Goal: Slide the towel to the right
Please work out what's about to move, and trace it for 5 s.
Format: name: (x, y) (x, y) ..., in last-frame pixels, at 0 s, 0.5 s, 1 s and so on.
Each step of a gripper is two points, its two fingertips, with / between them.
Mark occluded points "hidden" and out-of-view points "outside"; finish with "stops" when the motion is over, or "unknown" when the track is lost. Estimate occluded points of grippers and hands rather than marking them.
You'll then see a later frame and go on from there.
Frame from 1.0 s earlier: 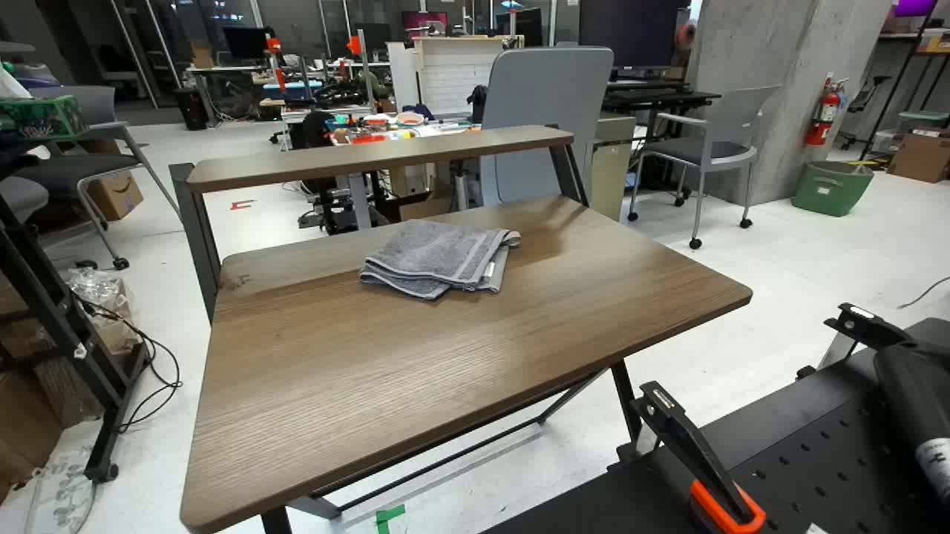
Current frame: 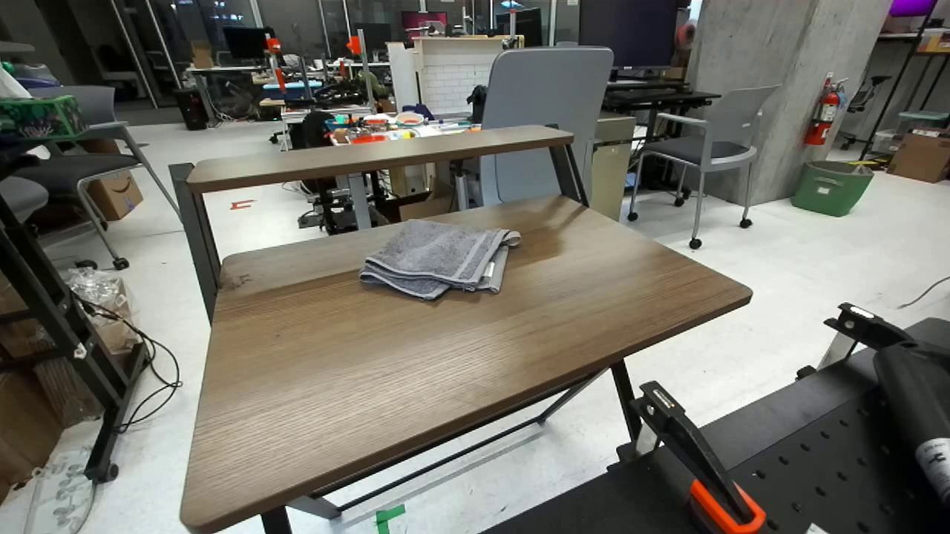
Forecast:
folded gray towel: (441, 258) (441, 258) (441, 258) (441, 258) (441, 258) (441, 258) (446, 257) (478, 255) (531, 252) (604, 252) (628, 252)
gripper: outside (716, 64)/(642, 73) (572, 126)/(501, 133) (484, 182)/(416, 190) (457, 219)/(394, 228) (458, 244)/(399, 255) (467, 251)/(411, 263) (488, 252)/(433, 264) (543, 248)/(489, 260) (628, 247)/(573, 260) (656, 236)/(597, 248)

